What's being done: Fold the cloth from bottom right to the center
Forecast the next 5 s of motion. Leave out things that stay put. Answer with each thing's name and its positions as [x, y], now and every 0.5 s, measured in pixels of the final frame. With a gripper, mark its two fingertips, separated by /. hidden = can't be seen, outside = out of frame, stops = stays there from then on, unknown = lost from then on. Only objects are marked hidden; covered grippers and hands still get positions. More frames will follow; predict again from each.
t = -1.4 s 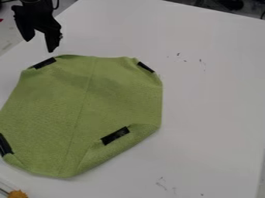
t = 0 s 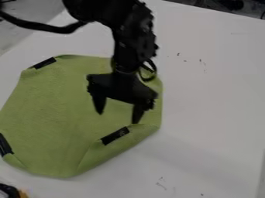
black robot gripper: [100, 114]/[135, 124] [105, 126]/[138, 134] [107, 132]/[140, 139] [107, 133]/[136, 139] [112, 139]/[127, 142] [114, 135]/[122, 137] [101, 113]/[107, 114] [86, 102]/[97, 104] [93, 133]/[126, 138] [93, 144]/[127, 150] [101, 146]/[126, 150]

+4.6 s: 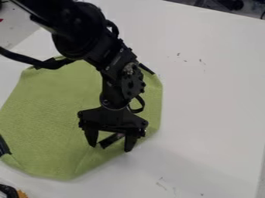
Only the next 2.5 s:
green cloth with black tape: [77, 112] [77, 112] [73, 108] [64, 101] [60, 93] [60, 90]
black robot gripper: [93, 147]/[127, 152] [102, 145]/[126, 149] [99, 131]/[115, 134] [82, 106]/[94, 110] [72, 100]/[82, 103] [69, 97]/[84, 100]

